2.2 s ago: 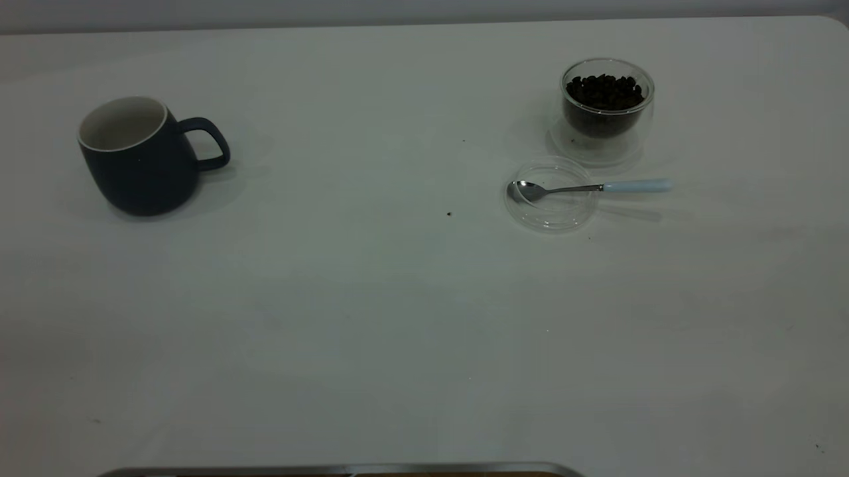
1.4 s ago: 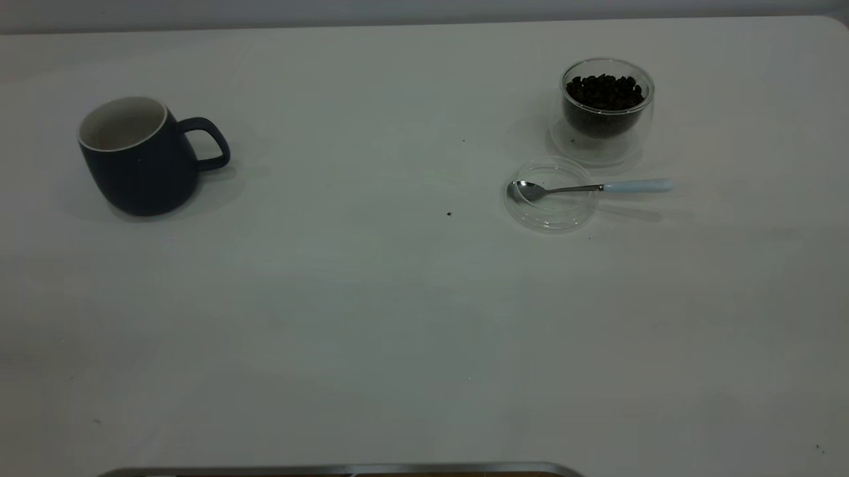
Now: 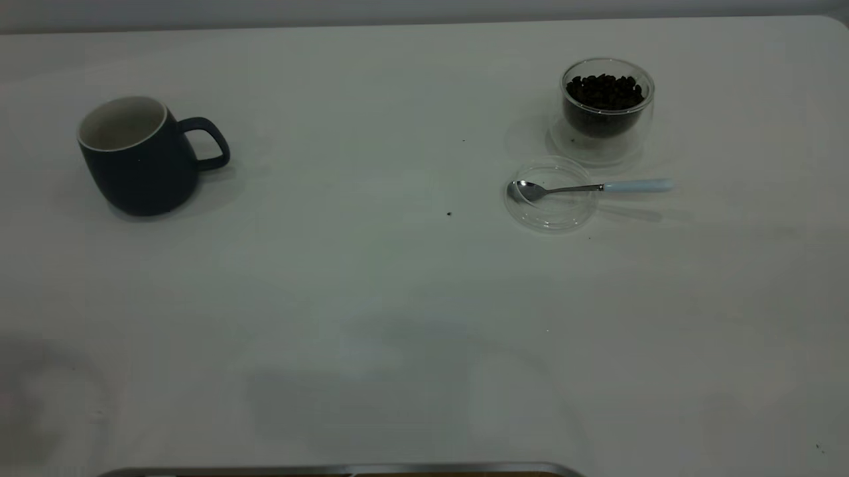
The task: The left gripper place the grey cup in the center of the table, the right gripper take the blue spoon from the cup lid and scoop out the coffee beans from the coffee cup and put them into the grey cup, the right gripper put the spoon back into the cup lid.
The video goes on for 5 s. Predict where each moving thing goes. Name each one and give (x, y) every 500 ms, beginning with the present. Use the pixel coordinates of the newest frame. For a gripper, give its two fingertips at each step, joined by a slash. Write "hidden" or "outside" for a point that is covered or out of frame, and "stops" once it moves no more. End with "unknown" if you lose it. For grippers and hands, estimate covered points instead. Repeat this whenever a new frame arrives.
dark grey mug: (150, 155) (150, 155) (150, 155) (150, 155) (231, 148) (330, 139) (383, 146) stops
robot's left gripper: outside outside outside (21, 95)/(23, 138) (127, 108)/(122, 152) (270, 94)/(266, 143) (280, 37)/(287, 92) outside outside outside outside

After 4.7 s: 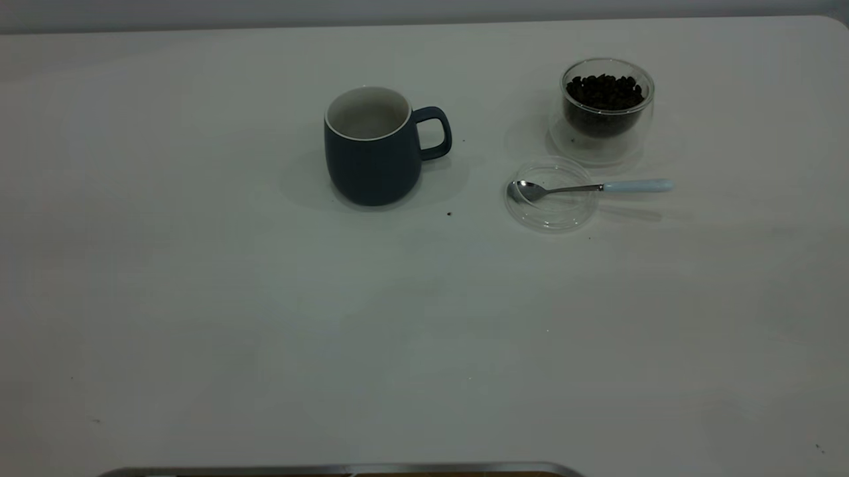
robot's right gripper: outside outside outside outside outside outside outside outside outside (708, 2)/(766, 45) (690, 99)/(728, 144)

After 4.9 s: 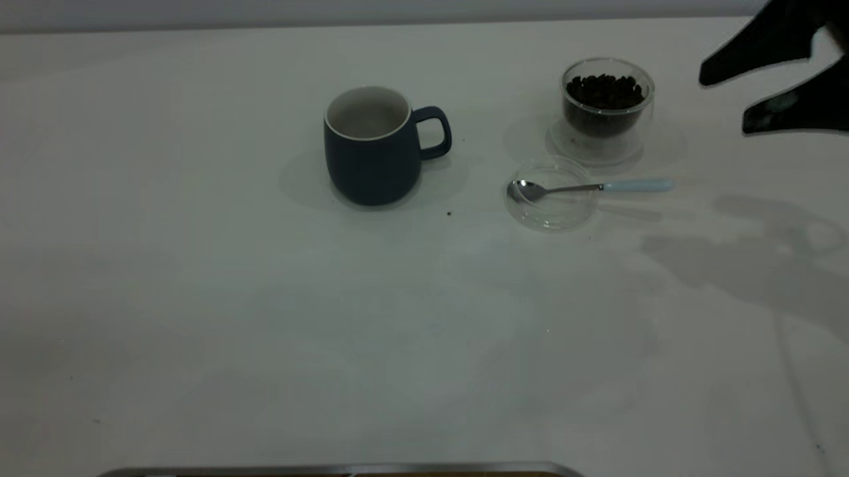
blue-handled spoon: (592, 188) (592, 188) (592, 188) (592, 188) (590, 185) (594, 163) (616, 110) (638, 58) (651, 62) (664, 68) (667, 75)
robot's right gripper: (704, 77)/(745, 124) (664, 153)/(697, 196) (637, 174)/(664, 211) (621, 169)/(643, 203) (620, 161)/(633, 186) (623, 170)/(627, 178) (651, 141)/(656, 147) (691, 35)/(697, 41) (728, 38)/(736, 42) (707, 43)/(715, 46) (689, 71)/(697, 75)

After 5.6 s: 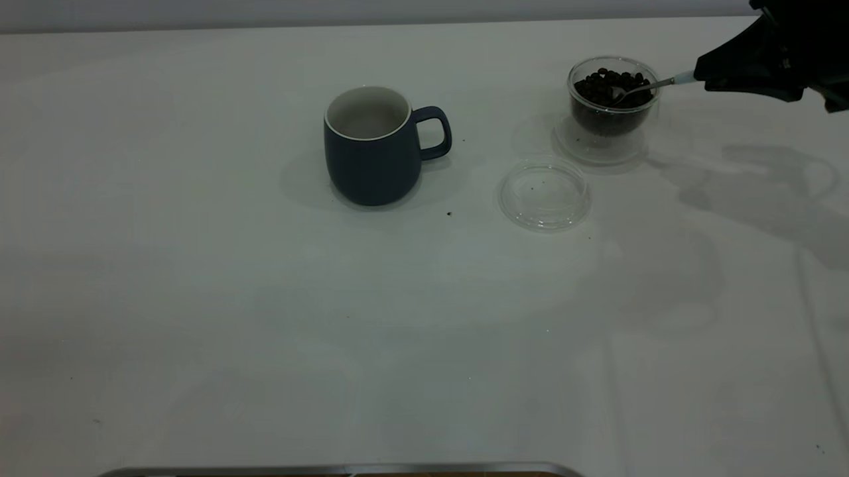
blue-handled spoon: (667, 83) (671, 72) (681, 49) (668, 25) (584, 31) (481, 68) (452, 71) (438, 71) (460, 67) (533, 60) (607, 154)
robot's right gripper: (700, 73)/(706, 79) (709, 63)/(713, 71) (739, 42)/(741, 51) (734, 18)/(734, 28) (636, 21)/(637, 31) (533, 67)/(537, 77) (486, 62)/(491, 70) (475, 56)/(481, 57) (481, 50)/(487, 51) (610, 45)/(617, 53) (661, 138)/(666, 147)

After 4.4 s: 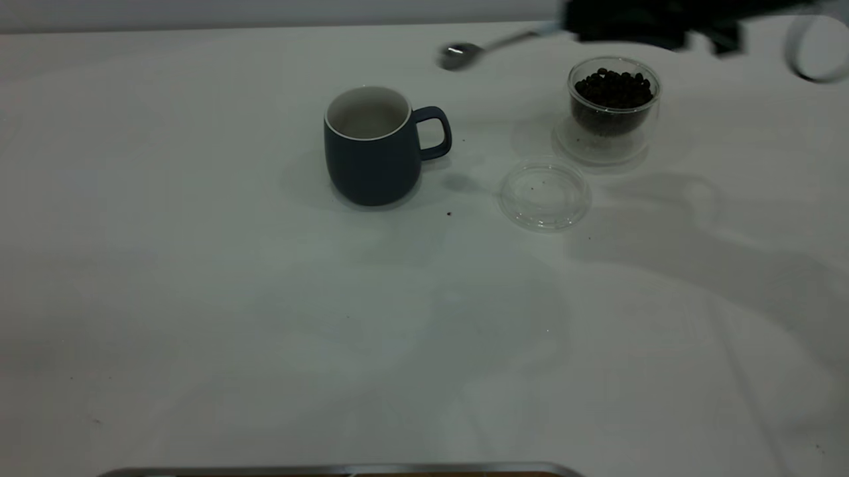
blue-handled spoon: (517, 40) (598, 140) (601, 167) (592, 175) (582, 183) (587, 189) stops
robot's right gripper: (572, 22)/(578, 30) (660, 126)/(666, 135) (646, 156)/(650, 164) (635, 167)/(640, 174) (616, 168)/(624, 182) (613, 157)/(642, 201) (691, 153)/(740, 190) outside outside outside outside

